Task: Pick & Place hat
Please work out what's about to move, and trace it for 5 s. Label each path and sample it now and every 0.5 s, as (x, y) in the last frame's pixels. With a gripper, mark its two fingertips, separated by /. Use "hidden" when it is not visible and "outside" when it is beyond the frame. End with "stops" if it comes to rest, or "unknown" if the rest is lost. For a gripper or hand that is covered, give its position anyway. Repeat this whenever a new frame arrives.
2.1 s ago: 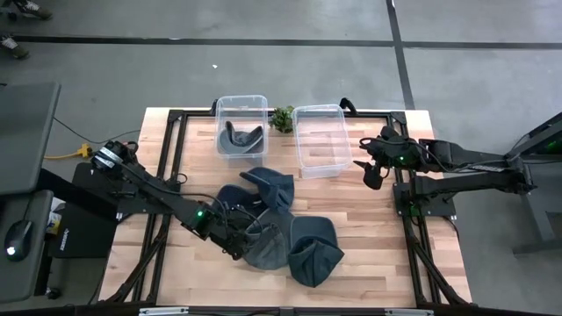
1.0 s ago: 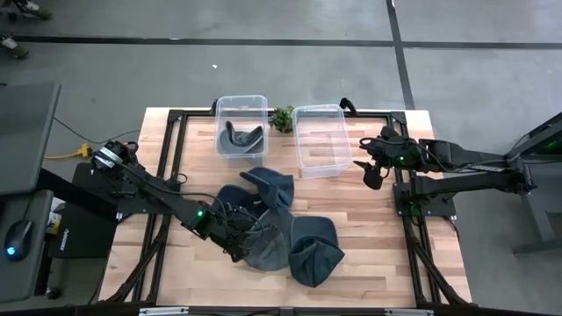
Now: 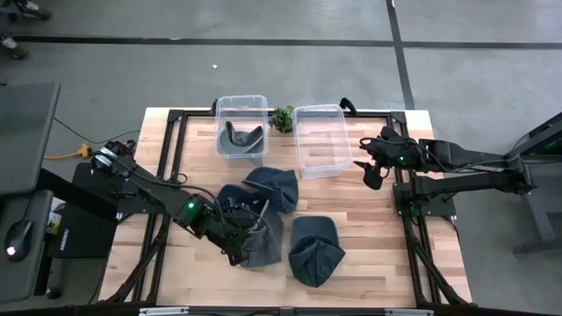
gray baseball cap: (261, 235) (262, 232) (263, 230) (264, 226) (268, 225) (270, 224) (273, 224) (275, 224) (273, 222) (276, 214) (275, 202)
robot's left gripper: (250, 234)/(250, 234) (253, 231)/(253, 231) (254, 226)/(254, 226) (255, 224)/(255, 224) (258, 223)/(258, 223) (263, 220)/(263, 220) (265, 220)/(265, 220) (265, 217)/(265, 217) (265, 216)/(265, 216) (265, 202)/(266, 210) (255, 161)/(262, 176)
robot's right gripper: (354, 162)/(359, 148) (346, 177)/(345, 161) (324, 192)/(319, 176) (310, 202)/(303, 186) (303, 200)/(295, 185) (293, 204)/(284, 190) (287, 207)/(276, 195) (287, 208)/(280, 198) (284, 200)/(284, 200) (290, 195)/(290, 195) (292, 185)/(291, 185)

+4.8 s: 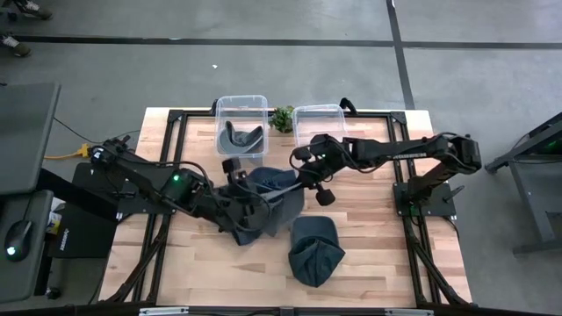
gray baseball cap: (278, 208) (272, 193) (282, 173) (290, 153) (293, 140) (296, 132) (299, 124) (303, 113) (309, 99) (315, 84) (312, 85)
robot's left gripper: (262, 179)/(265, 194) (244, 149)/(253, 162) (228, 158)/(238, 170) (228, 163)/(239, 173) (235, 171)/(246, 180) (252, 182)/(262, 191) (287, 173)/(294, 185) (306, 155)/(310, 168) (310, 125)/(314, 138) (309, 111)/(316, 125) (307, 105)/(314, 118)
robot's right gripper: (292, 189)/(292, 189) (290, 178)/(290, 178) (310, 152)/(310, 152) (319, 140)/(319, 139) (317, 132)/(317, 131) (317, 132)/(317, 132) (322, 125)/(322, 125) (338, 107)/(339, 107) (350, 88)/(350, 88) stops

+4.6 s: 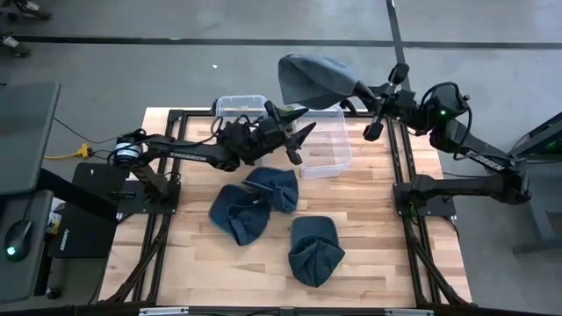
gray baseball cap: (316, 81) (310, 86) (305, 91) (301, 95) (303, 97) (302, 99) (297, 104) (296, 116) (290, 122) (277, 118) (272, 119)
robot's left gripper: (309, 109)/(316, 122) (307, 105)/(314, 118) (303, 101)/(310, 112) (305, 104)/(305, 104) (305, 104)/(305, 105) (298, 103)/(298, 103) (288, 113)/(289, 113) (281, 129)/(281, 130) (278, 136)/(278, 136) (261, 130)/(261, 130) (261, 131)/(262, 131)
robot's right gripper: (352, 88)/(352, 87) (348, 90)/(349, 89) (335, 96)/(335, 96) (334, 98)/(334, 97) (334, 105)/(336, 97) (344, 112)/(347, 101) (343, 121)/(345, 110) (336, 123)/(337, 111) (324, 124)/(325, 113) (329, 151)/(327, 139) (313, 168)/(312, 160)

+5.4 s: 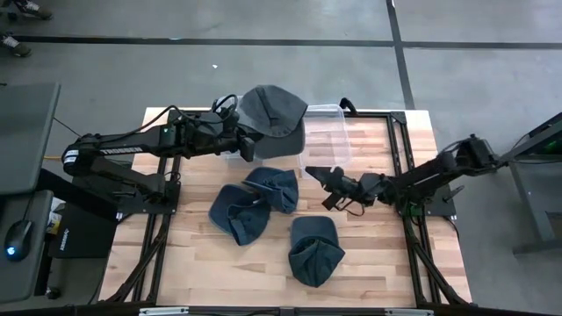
gray baseball cap: (273, 121) (272, 127) (274, 137) (279, 145) (281, 147) (281, 147) (283, 144) (288, 134) (290, 126) stops
robot's left gripper: (262, 133)/(263, 134) (261, 140)/(261, 140) (260, 148)/(261, 148) (264, 155)/(264, 155) (264, 155)/(265, 156) (263, 155)/(265, 156) (264, 152)/(270, 158) (262, 147)/(270, 152) (263, 143)/(272, 147) (273, 142)/(282, 146) (275, 145)/(281, 147)
robot's right gripper: (306, 170)/(306, 168) (301, 162)/(300, 161) (300, 163)/(299, 162) (300, 158)/(300, 157) (301, 155)/(301, 155) (302, 154)/(302, 154) (303, 152)/(303, 152) (306, 146)/(306, 146) (307, 140)/(307, 139) stops

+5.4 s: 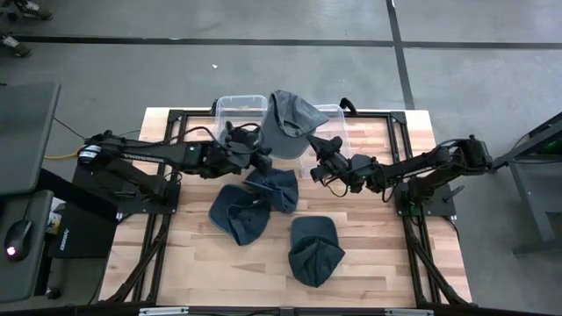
gray baseball cap: (291, 124) (289, 126) (279, 137) (277, 142) (276, 145) (275, 143) (274, 145) (274, 148) (273, 153) (271, 159) (269, 159)
robot's left gripper: (266, 145)/(271, 147) (258, 158)/(261, 164) (255, 165)/(256, 171) (259, 166)/(260, 170) (260, 167)/(260, 171) (261, 170)/(260, 174) (260, 167)/(260, 171) (261, 168)/(260, 172) stops
robot's right gripper: (308, 137)/(308, 137) (306, 139)/(306, 139) (297, 148)/(297, 148) (298, 149)/(298, 149) (298, 152)/(298, 151) (297, 146)/(297, 146) (296, 153)/(296, 152) (296, 153)/(296, 153) (294, 157)/(294, 157) stops

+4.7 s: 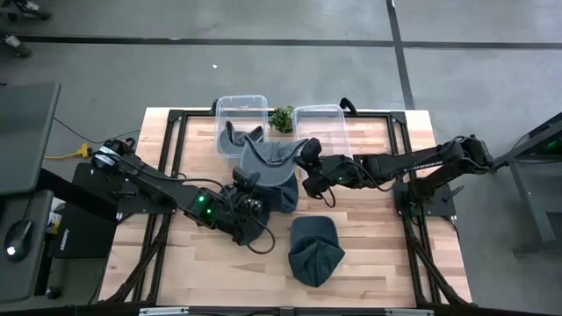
gray baseball cap: (270, 160) (268, 158) (255, 143) (236, 132) (239, 130) (245, 133) stops
robot's left gripper: (260, 173)/(260, 173) (259, 170)/(259, 170) (253, 159)/(253, 159) (234, 146)/(234, 146) (235, 141)/(235, 142) (245, 139)/(245, 139) (243, 143)/(243, 143) (242, 145)/(242, 145) (241, 142)/(241, 147) (234, 136)/(233, 147) (231, 130)/(230, 142)
robot's right gripper: (294, 161)/(294, 161) (295, 157)/(293, 152) (313, 150)/(313, 141) (328, 148)/(328, 139) (327, 153)/(327, 144) (328, 157)/(328, 148) stops

